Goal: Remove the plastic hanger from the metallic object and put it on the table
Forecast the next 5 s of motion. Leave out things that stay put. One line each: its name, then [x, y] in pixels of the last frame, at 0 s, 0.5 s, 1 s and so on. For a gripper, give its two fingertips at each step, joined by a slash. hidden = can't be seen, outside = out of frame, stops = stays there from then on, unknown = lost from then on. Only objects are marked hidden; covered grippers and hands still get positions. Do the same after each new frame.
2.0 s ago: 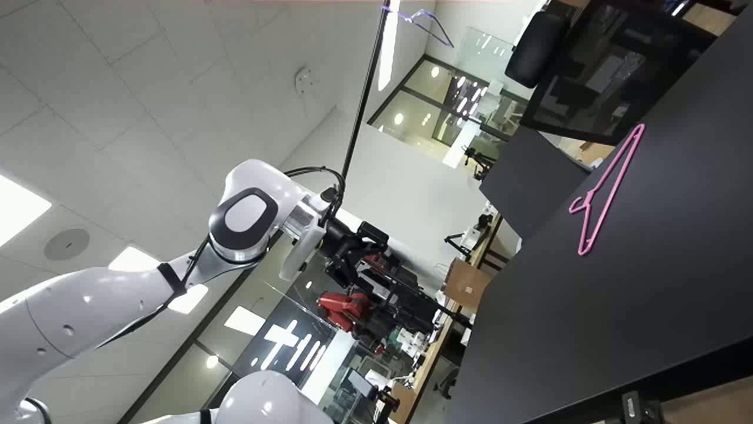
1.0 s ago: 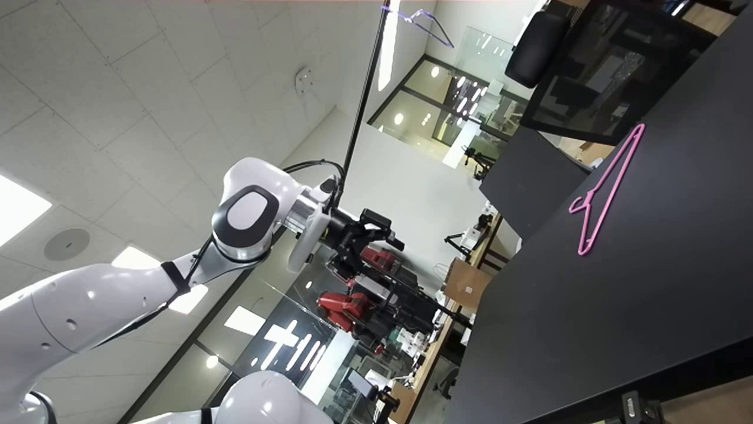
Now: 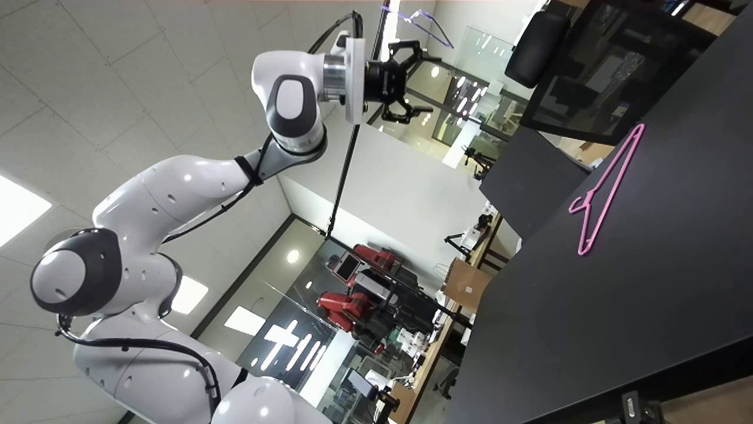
purple plastic hanger: [421, 26] [421, 26] [421, 26] [421, 26] [421, 26] [421, 26] [421, 25] [422, 24] [421, 24] [411, 26] [404, 24]
gripper: [439, 59]/[433, 106] outside/[424, 43] outside/[426, 47] outside/[424, 47] outside/[397, 33] outside/[399, 31] [408, 2]/[399, 39] [409, 4]/[404, 25] [410, 19]/[409, 23] [400, 20]/[399, 23] [395, 17]/[394, 21]

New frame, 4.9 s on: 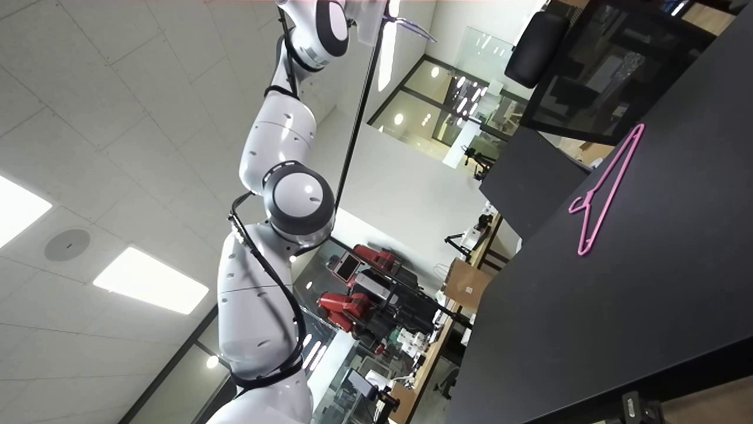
purple plastic hanger: [404, 25] [408, 21] [407, 20] [406, 24] [400, 30] [389, 37] [382, 56] [392, 88] [402, 120] [410, 144] [413, 152]
gripper: [394, 18]/[393, 21] [398, 14]/[397, 17] [391, 9]/[390, 12] [388, 14]/[387, 18] [381, 20]/[380, 23] [369, 25]/[368, 29] [366, 48]/[365, 51] [372, 75]/[371, 78] [390, 116]/[388, 118] [400, 150]/[398, 152] [399, 148]/[397, 150]

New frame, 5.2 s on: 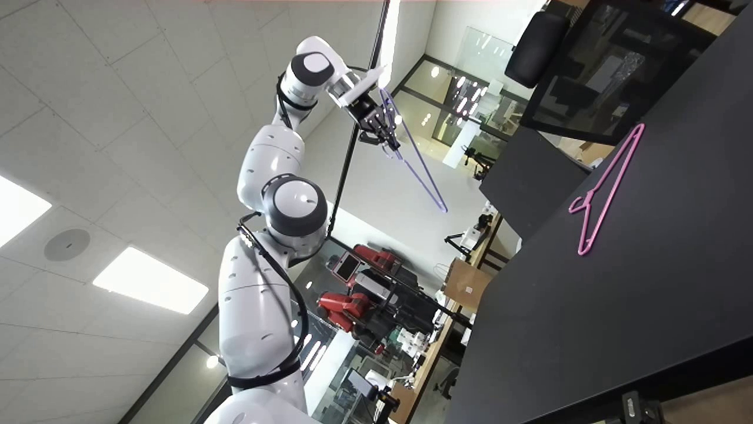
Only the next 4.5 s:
purple plastic hanger: [413, 152] [422, 171] [432, 210] [440, 228] [440, 227] [447, 234] [471, 256] [494, 278] [510, 295] [514, 305]
gripper: [399, 148]/[397, 150] [409, 164]/[407, 165] [426, 206]/[424, 207] [430, 220]/[428, 220] [430, 220]/[428, 220] [440, 225]/[438, 225] [472, 248]/[471, 248] [489, 266]/[488, 266] [498, 280]/[496, 281] [495, 274]/[483, 275]

